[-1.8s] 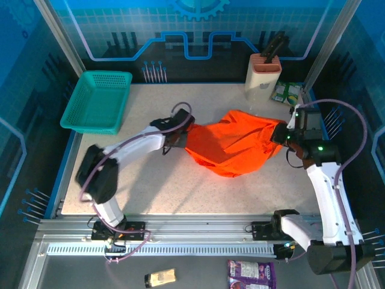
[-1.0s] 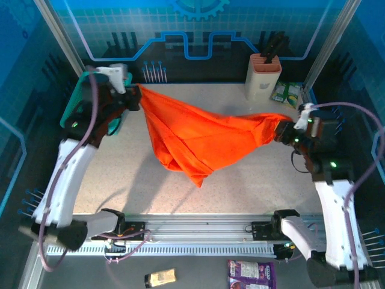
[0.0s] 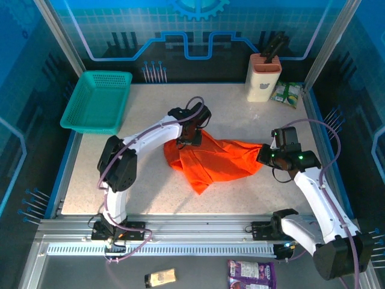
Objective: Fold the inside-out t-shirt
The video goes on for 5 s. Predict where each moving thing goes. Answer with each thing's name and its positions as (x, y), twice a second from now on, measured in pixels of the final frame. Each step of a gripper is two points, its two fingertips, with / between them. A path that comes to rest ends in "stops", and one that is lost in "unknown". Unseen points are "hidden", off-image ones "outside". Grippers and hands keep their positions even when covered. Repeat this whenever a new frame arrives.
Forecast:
orange t-shirt: (209, 155) (209, 155) (209, 155) (211, 148) (212, 142) (208, 150) (209, 151) (209, 151) (208, 149) (206, 146) (203, 143)
robot's left gripper: (186, 141)/(194, 142) (182, 152)/(191, 154) (183, 156)/(193, 157) (189, 132)/(189, 132) (156, 147)/(159, 147) (158, 153)/(164, 152) (160, 162)/(166, 160) (162, 159)/(167, 157) (165, 158)/(167, 157) (162, 148)/(162, 148) (147, 130)/(148, 130)
robot's right gripper: (260, 155)/(261, 155) (261, 154)/(261, 155) (260, 155)/(261, 155) (264, 146)/(265, 147) (266, 162)/(266, 162) (260, 158)/(268, 160) (251, 157)/(260, 159) (251, 157)/(259, 158) (252, 157)/(260, 158) (264, 168)/(276, 173) (262, 154)/(262, 154)

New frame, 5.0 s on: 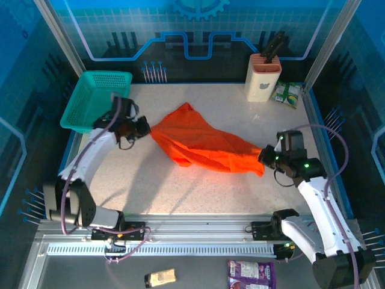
orange t-shirt: (203, 143) (197, 141) (196, 146) (194, 151) (192, 157) (194, 152) (220, 130) (277, 120) (207, 116) (193, 145) (194, 153)
robot's left gripper: (148, 131)/(148, 131) (127, 119)/(127, 119) (143, 152)/(144, 152) (143, 151)/(143, 150) (143, 151)/(143, 151) (142, 147)/(142, 147) (138, 113)/(138, 113) (136, 69)/(136, 69) (147, 101)/(150, 100) (143, 126)/(147, 124) (154, 146)/(158, 144)
robot's right gripper: (261, 155)/(262, 155) (264, 138)/(266, 139) (242, 158)/(249, 159) (221, 171)/(227, 170) (220, 172)/(226, 171) (230, 163)/(230, 163) (268, 87)/(269, 87) (287, 69)/(287, 69) (254, 64)/(255, 64) (241, 155)/(242, 155) (245, 162)/(246, 162)

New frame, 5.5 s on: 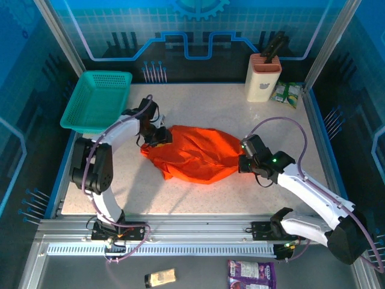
orange t-shirt: (195, 154) (195, 154) (195, 154) (195, 154) (195, 154) (195, 153) (195, 150) (195, 142) (213, 127) (227, 117) (190, 121)
robot's left gripper: (164, 144)/(171, 143) (167, 146)/(175, 144) (170, 144)/(176, 142) (167, 143)/(177, 142) (171, 143)/(178, 142) (174, 143)/(178, 143) (173, 148)/(180, 147) (171, 130)/(171, 130) (160, 101)/(161, 101) (139, 75)/(139, 75) (134, 72)/(134, 72)
robot's right gripper: (245, 161)/(246, 161) (245, 161)/(246, 161) (246, 161)/(246, 161) (246, 161)/(246, 161) (246, 160)/(246, 160) (246, 160)/(247, 160) (246, 160)/(247, 160) (253, 147)/(253, 147) (311, 74)/(312, 74) (286, 85)/(286, 85) (299, 81)/(300, 81)

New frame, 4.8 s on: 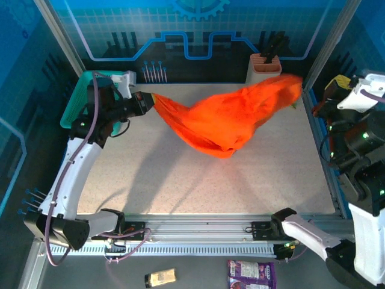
orange t-shirt: (227, 116) (134, 128) (138, 135) (155, 133) (162, 133) (162, 134) (166, 134) (199, 128) (206, 115) (202, 127) (202, 140)
robot's left gripper: (154, 97)/(154, 97) (141, 87)/(142, 87) (150, 82)/(150, 82) (152, 89)/(152, 89) (152, 92)/(152, 92) (151, 94)/(151, 94) (146, 94)/(146, 94) (144, 96)/(144, 95) (130, 78)/(131, 78) (127, 73)/(128, 73) (115, 89)/(115, 89)
robot's right gripper: (335, 76)/(336, 76) (273, 89)/(273, 89) (223, 138)/(225, 137) (186, 164)/(196, 156) (191, 154)/(200, 147) (193, 160)/(198, 151) (205, 139)/(206, 139) (258, 89)/(259, 89) (261, 92)/(262, 91) (273, 86)/(274, 86) (295, 108)/(296, 107)

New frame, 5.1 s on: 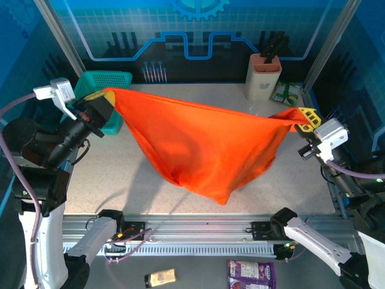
orange t-shirt: (202, 142) (203, 147) (200, 149) (200, 149) (201, 148) (201, 146) (200, 144) (196, 144) (196, 144) (205, 141) (215, 142)
robot's left gripper: (112, 90)/(112, 90) (141, 79)/(141, 79) (151, 90)/(157, 88) (163, 140)/(171, 139) (168, 174)/(178, 173) (158, 181)/(158, 181) (139, 167)/(139, 167) (141, 166)/(150, 164) (140, 172)/(147, 171) (135, 176)/(139, 175) (139, 152)/(142, 151)
robot's right gripper: (295, 107)/(297, 106) (239, 84)/(240, 83) (228, 96)/(236, 90) (229, 137)/(236, 136) (213, 181)/(221, 182) (224, 170)/(232, 174) (235, 168)/(242, 173) (240, 168)/(249, 172) (241, 172)/(248, 174) (258, 147)/(259, 147) (270, 142)/(270, 142)

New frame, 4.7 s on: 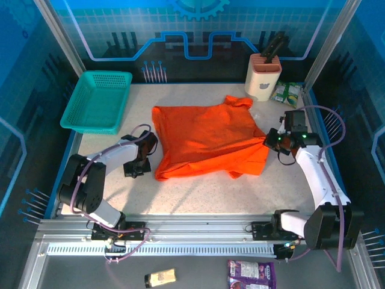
orange t-shirt: (211, 139) (218, 143) (218, 143) (217, 144) (217, 144) (217, 144) (217, 144) (217, 144) (221, 138) (224, 132) (227, 126)
robot's left gripper: (135, 174)/(135, 174) (155, 153)/(159, 153) (166, 177)/(170, 177) (160, 176)/(165, 176) (155, 171)/(161, 171) (162, 167)/(165, 167) (162, 170)/(166, 170) (158, 170)/(164, 170) (159, 170)/(161, 170) (152, 150)/(152, 150) (123, 117)/(123, 117)
robot's right gripper: (267, 141)/(268, 142) (269, 144)/(269, 144) (269, 145)/(269, 145) (269, 146)/(270, 146) (270, 147)/(270, 147) (270, 147)/(270, 148) (270, 147)/(271, 147) (271, 147)/(272, 147) (271, 148)/(272, 148) (278, 135)/(278, 135) (302, 112)/(302, 112)

